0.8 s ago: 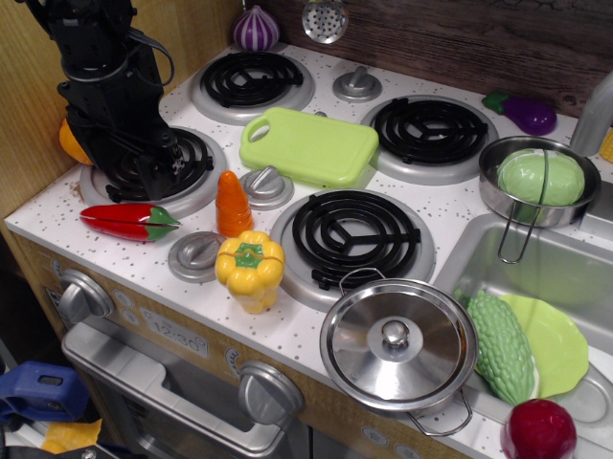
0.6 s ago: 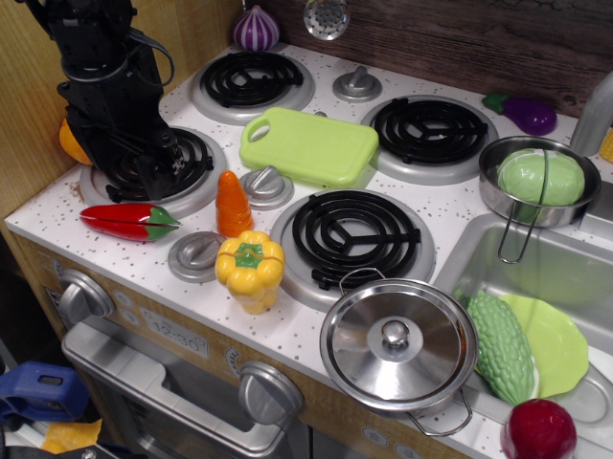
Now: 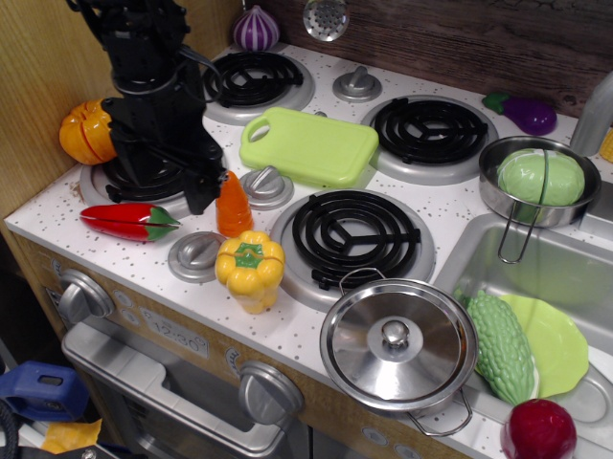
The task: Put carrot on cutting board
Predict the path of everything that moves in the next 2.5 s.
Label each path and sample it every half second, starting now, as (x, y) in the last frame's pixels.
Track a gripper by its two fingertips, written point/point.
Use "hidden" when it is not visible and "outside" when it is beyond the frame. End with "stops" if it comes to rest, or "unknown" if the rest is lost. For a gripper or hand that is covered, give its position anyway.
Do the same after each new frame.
orange toy carrot: (233, 207) (233, 207) (233, 207) (233, 207) (229, 201) (243, 144)
black robot gripper: (140, 183)/(197, 212) (165, 184)/(221, 211) (185, 197)/(236, 220) (204, 208)/(244, 226) (205, 203)/(237, 217) (219, 147)/(251, 163)

